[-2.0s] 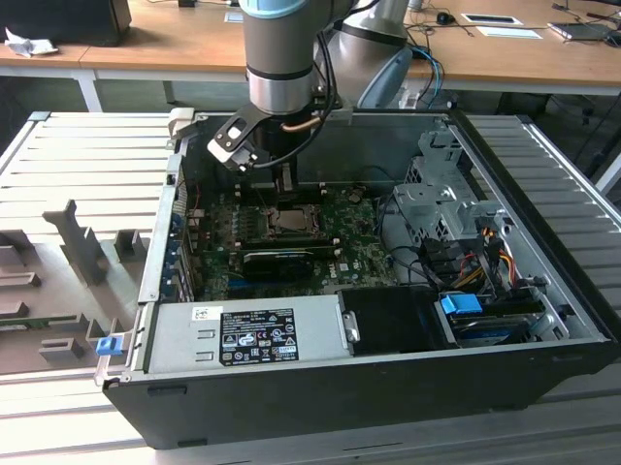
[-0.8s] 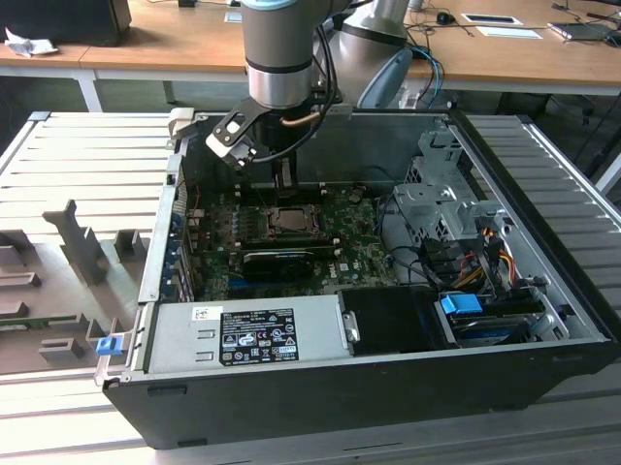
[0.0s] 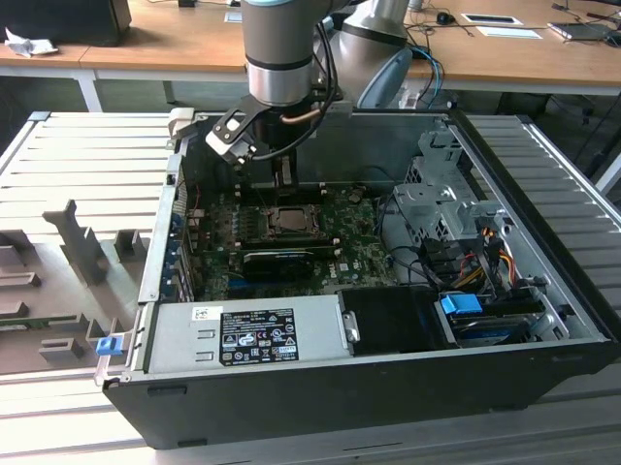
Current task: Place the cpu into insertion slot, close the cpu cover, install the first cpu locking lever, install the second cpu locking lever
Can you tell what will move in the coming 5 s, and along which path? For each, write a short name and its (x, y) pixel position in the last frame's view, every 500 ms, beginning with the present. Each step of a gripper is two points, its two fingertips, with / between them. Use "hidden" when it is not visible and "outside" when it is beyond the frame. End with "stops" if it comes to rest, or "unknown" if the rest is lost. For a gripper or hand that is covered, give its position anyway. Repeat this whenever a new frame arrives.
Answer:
gripper: (288, 213)/(287, 213) (288, 212)/(287, 212) (288, 210)/(287, 210) (288, 208)/(287, 208) (288, 204)/(288, 204) (288, 201)/(288, 200) (288, 194)/(287, 194) (287, 185)/(287, 185) stops

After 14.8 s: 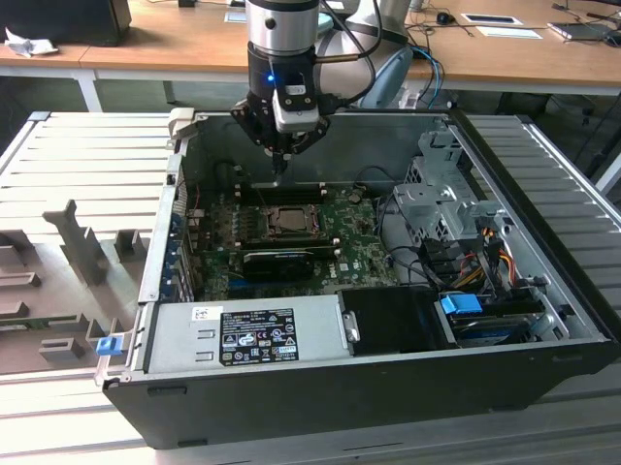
gripper: (282, 180)/(282, 180) (282, 181)/(282, 180) (282, 181)/(281, 181) (282, 181)/(281, 181) (281, 181)/(281, 181) (281, 181)/(280, 181) (278, 181)/(277, 181) (274, 181)/(274, 181) (272, 181)/(271, 181) stops

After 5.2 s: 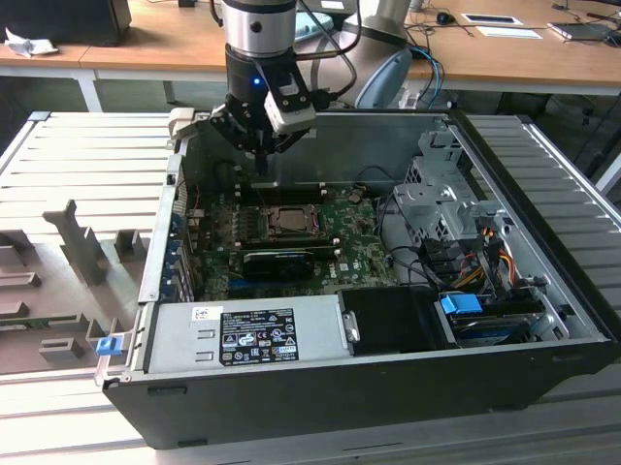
gripper: (264, 182)/(264, 182) (263, 187)/(262, 187) (262, 191)/(262, 191) (262, 193)/(262, 193) (262, 195)/(262, 195) (262, 196)/(262, 196) (262, 197)/(262, 197) (257, 200)/(257, 200) (251, 200)/(250, 200) (246, 200)/(246, 200) (245, 197)/(244, 197)

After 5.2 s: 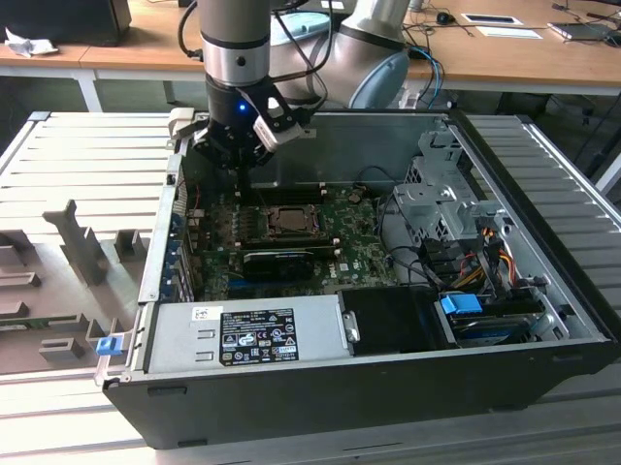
metal cpu locking lever: (257, 192) (257, 192) (263, 191) (272, 192) (282, 196) (286, 198) stops
gripper: (245, 196)/(244, 196) (245, 194)/(244, 194) (252, 194)/(252, 194) (270, 194)/(269, 194) (287, 193)/(286, 193) (289, 192)/(288, 192) (291, 196)/(290, 196) (292, 198)/(291, 198) (293, 199)/(292, 199) (296, 201)/(296, 201) (299, 202)/(299, 202)

